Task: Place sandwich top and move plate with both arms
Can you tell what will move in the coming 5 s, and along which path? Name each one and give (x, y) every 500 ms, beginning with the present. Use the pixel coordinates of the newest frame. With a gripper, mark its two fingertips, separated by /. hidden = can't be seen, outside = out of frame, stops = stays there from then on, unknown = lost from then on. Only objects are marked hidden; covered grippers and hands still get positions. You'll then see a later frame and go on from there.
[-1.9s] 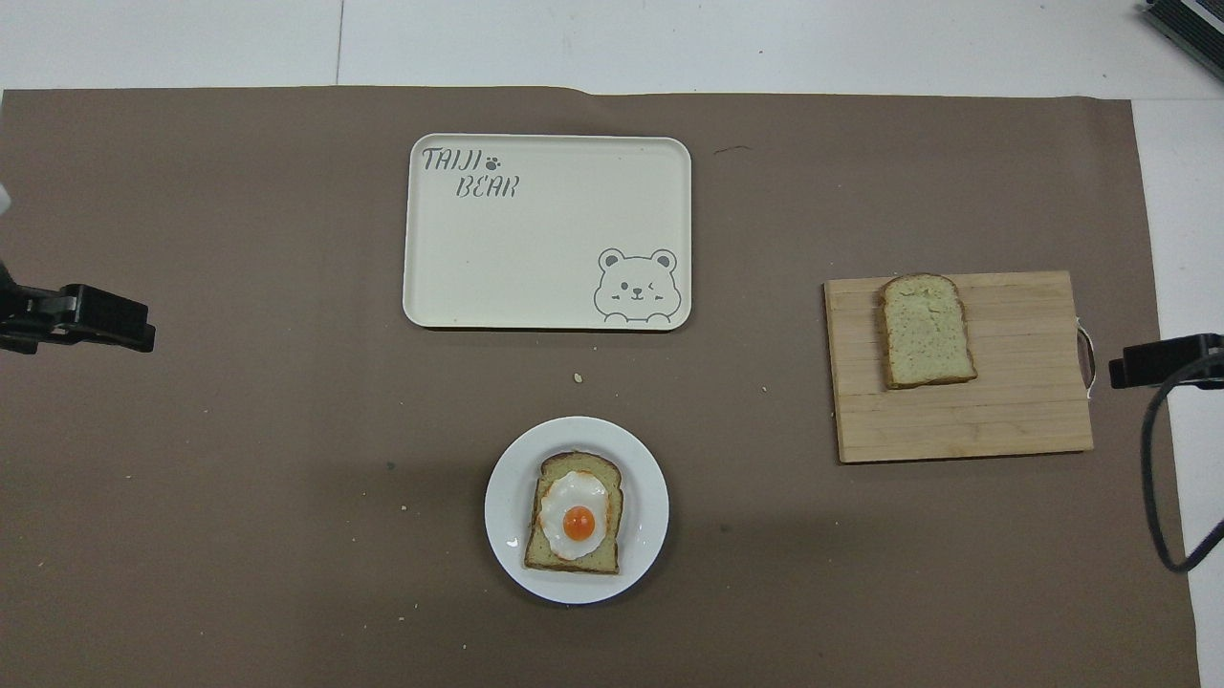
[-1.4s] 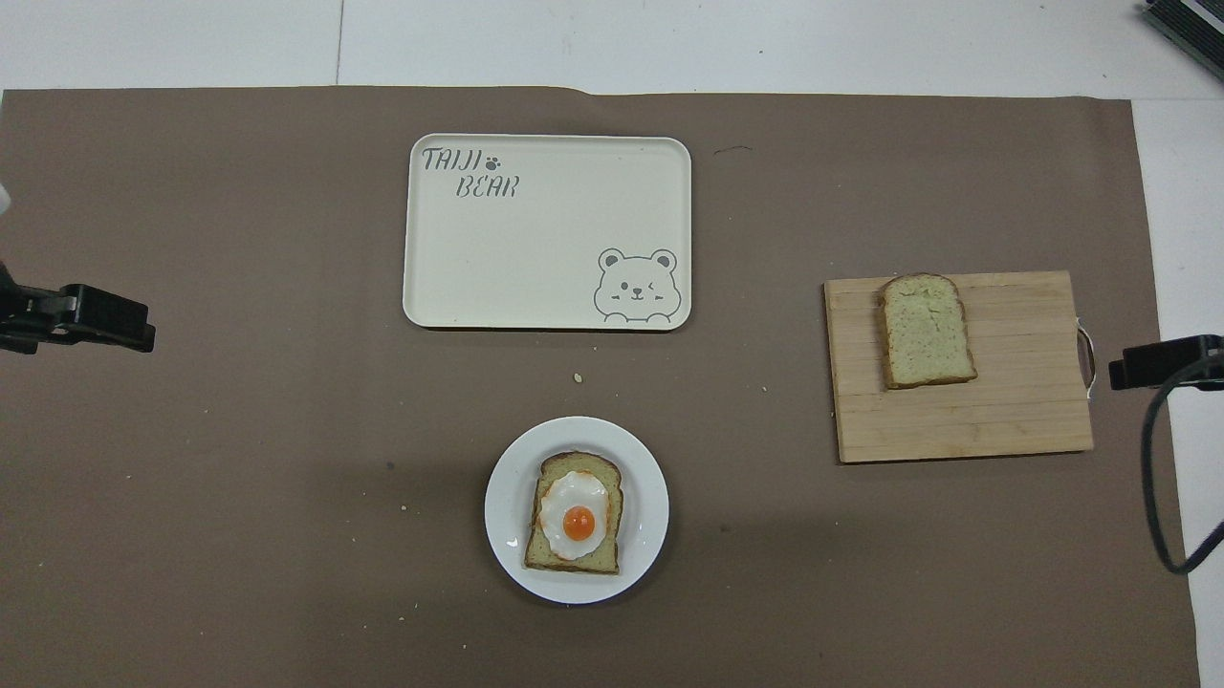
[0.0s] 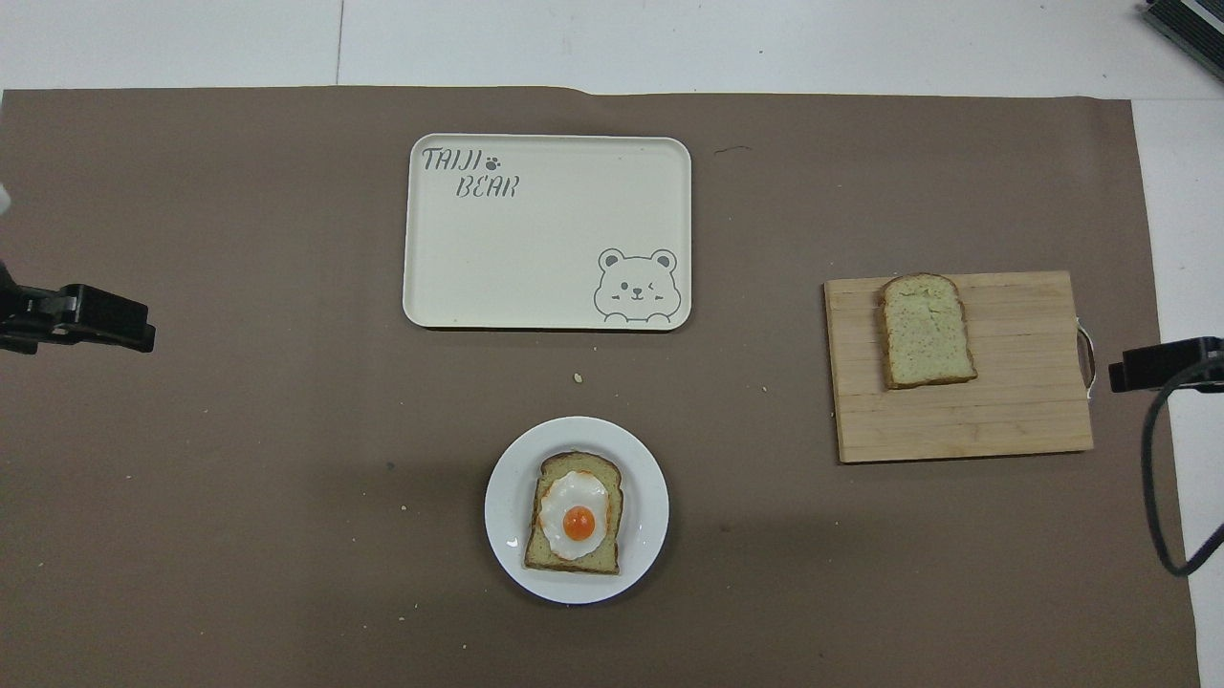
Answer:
robot's right gripper: outside/(1123, 377) outside/(1124, 379) outside/(1123, 384) outside/(1121, 384) (1219, 376)/(1108, 377) (1171, 337)/(1068, 338) (1101, 300)/(1008, 303) (1063, 292)/(975, 296) (1055, 290)/(969, 294) (1040, 281)/(955, 286) (1013, 266)/(932, 271)

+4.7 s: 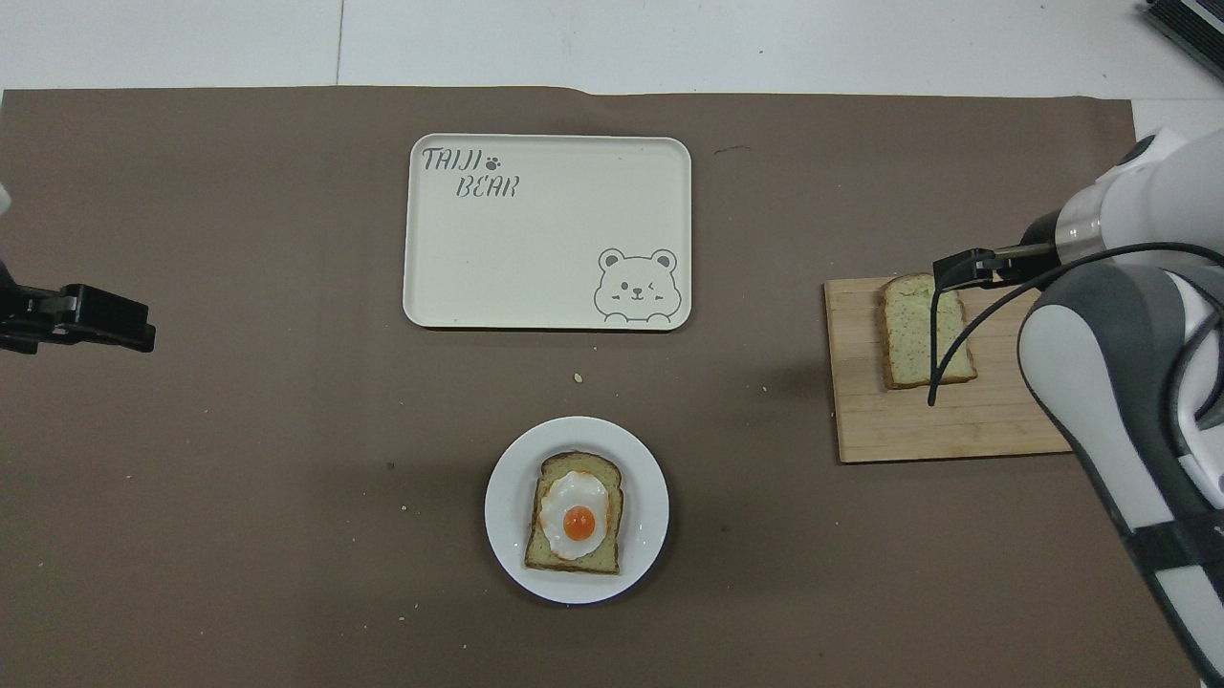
plain bread slice: (928, 331) (928, 331) (928, 331) (928, 331) (928, 331) (928, 331) (928, 331) (928, 329) (936, 325) (885, 339) (773, 364)
robot's right gripper: (1026, 275)/(943, 281) (1003, 259)/(924, 264) (974, 251)/(902, 258) (996, 288)/(937, 303) (982, 305)/(933, 313) (968, 308)/(938, 313) (957, 308)/(948, 309) (958, 307)/(954, 307) (974, 304)/(970, 305) (934, 318)/(930, 318) (806, 341)/(802, 341)

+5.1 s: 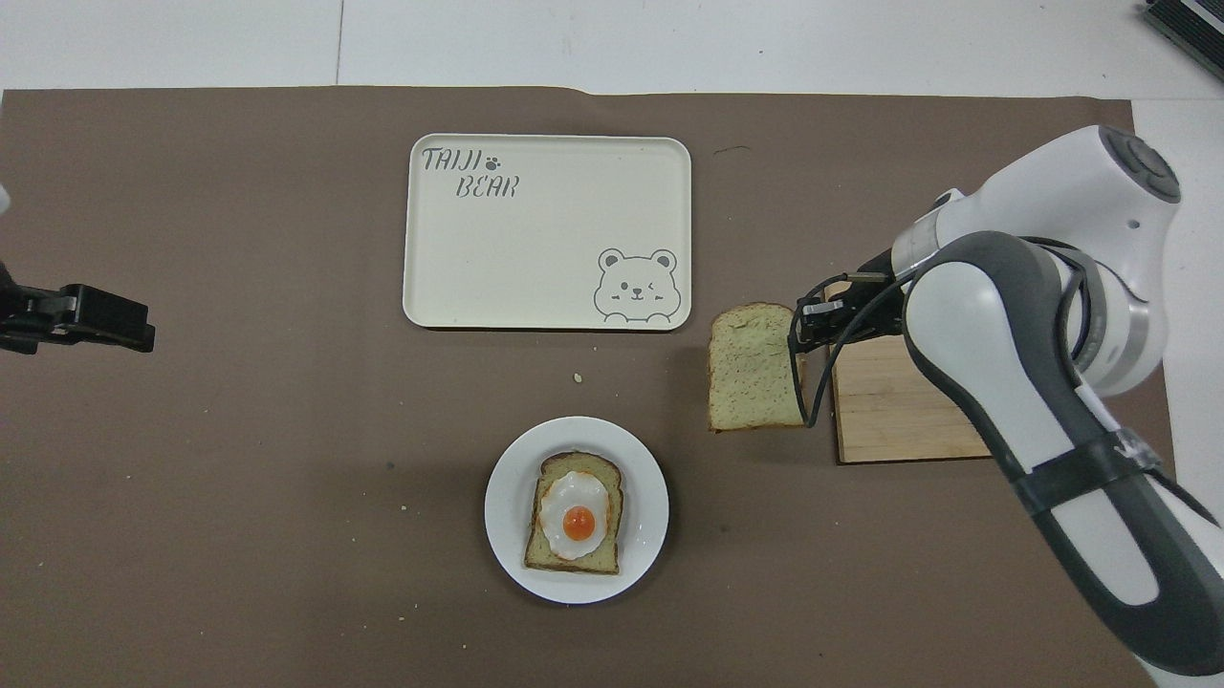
plain bread slice: (757, 367) (644, 447) (593, 485) (576, 514) (567, 520) stops
robot's left gripper: (138, 338)/(29, 341) (138, 338)/(29, 341) (138, 338)/(29, 341) (138, 338)/(29, 341) (138, 338)/(29, 341) (138, 338)/(29, 341) (138, 338)/(29, 341) (138, 338)/(29, 341) (138, 338)/(29, 341) (146, 341)/(37, 343) (229, 383)/(148, 392)
robot's right gripper: (791, 347)/(787, 347) (674, 418)/(670, 418) (617, 474)/(613, 474) (606, 493)/(602, 494) (604, 496)/(599, 496) (633, 478)/(598, 479) (737, 401)/(667, 406) (830, 349)/(754, 352) (912, 330)/(831, 326) (1025, 349)/(938, 339) (1123, 360)/(1022, 349)

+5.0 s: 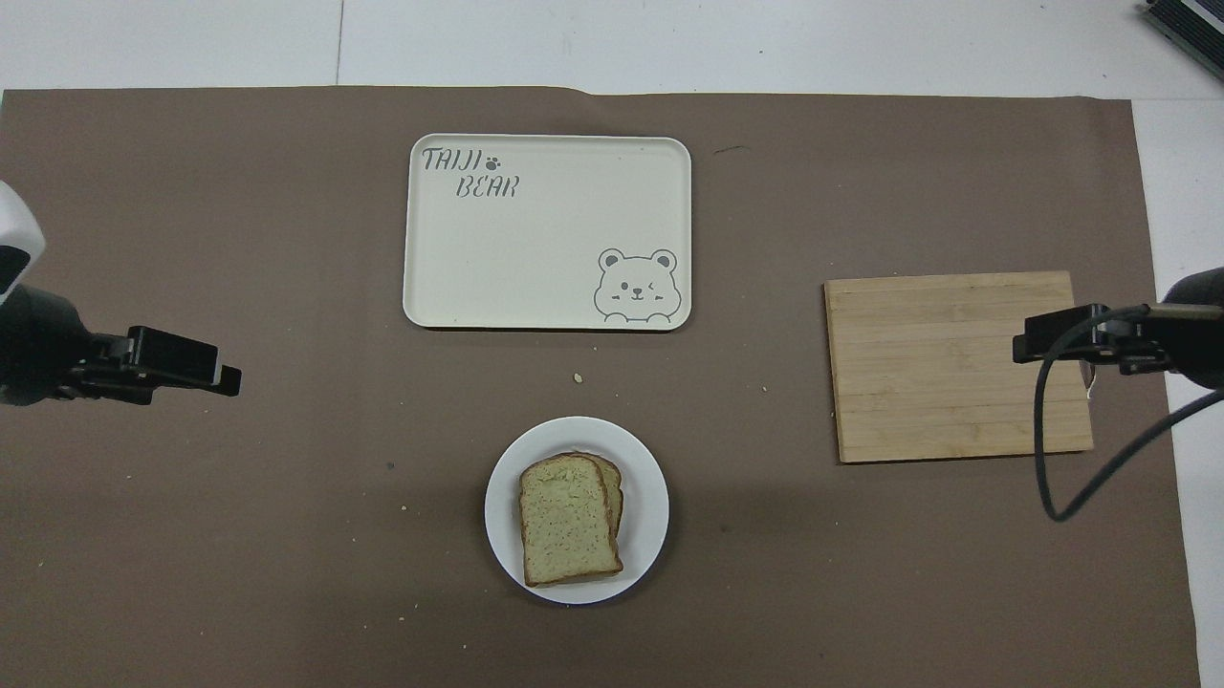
plain bread slice: (568, 520) (568, 520) (568, 520) (568, 520) (568, 520) (568, 520) (566, 522) (559, 504) (543, 453) (519, 338) (526, 271)
white round plate: (576, 510) (576, 510) (576, 510) (576, 510) (576, 510) (576, 510) (576, 510) (567, 494) (556, 442) (530, 330) (536, 267)
toast with fried egg: (576, 512) (576, 512) (576, 512) (576, 512) (576, 512) (576, 512) (572, 514) (565, 500) (553, 450) (530, 340) (536, 275)
robot's left gripper: (227, 382)/(146, 391) (321, 447)/(266, 441) (401, 485)/(357, 467) (505, 523)/(458, 505) (516, 524)/(476, 514) (517, 521)/(490, 513) (510, 517)/(506, 516) (496, 496)/(494, 496) (476, 440)/(475, 440) (451, 342)/(449, 342) (462, 276)/(461, 277)
robot's right gripper: (1122, 360)/(1021, 349) (1185, 383)/(1076, 371) (1222, 379)/(1107, 376) stops

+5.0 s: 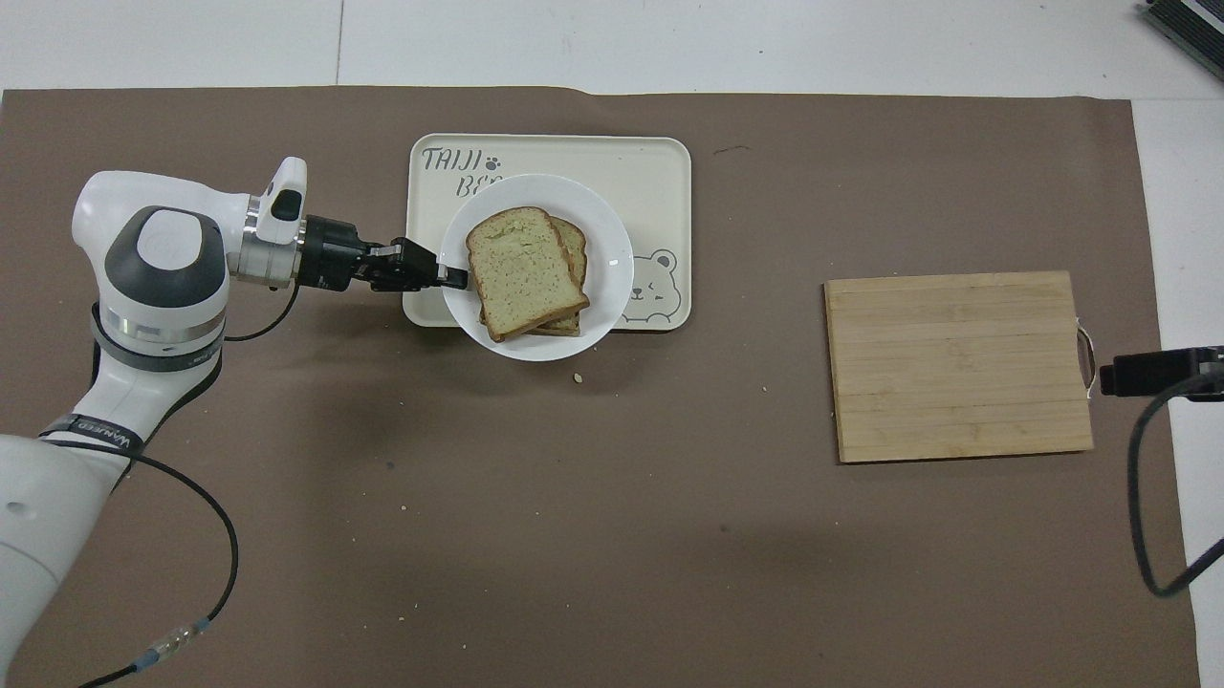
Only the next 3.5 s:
plain bread slice: (526, 271) (530, 233) stops
white round plate: (535, 268) (541, 228) stops
toast with fried egg: (535, 275) (539, 237) stops
robot's left gripper: (462, 277)/(461, 278) (471, 238)/(470, 240) (472, 240)/(466, 244) (434, 212)/(402, 225) (348, 188)/(294, 197) (216, 189)/(129, 199) (105, 265)/outside (86, 311)/outside

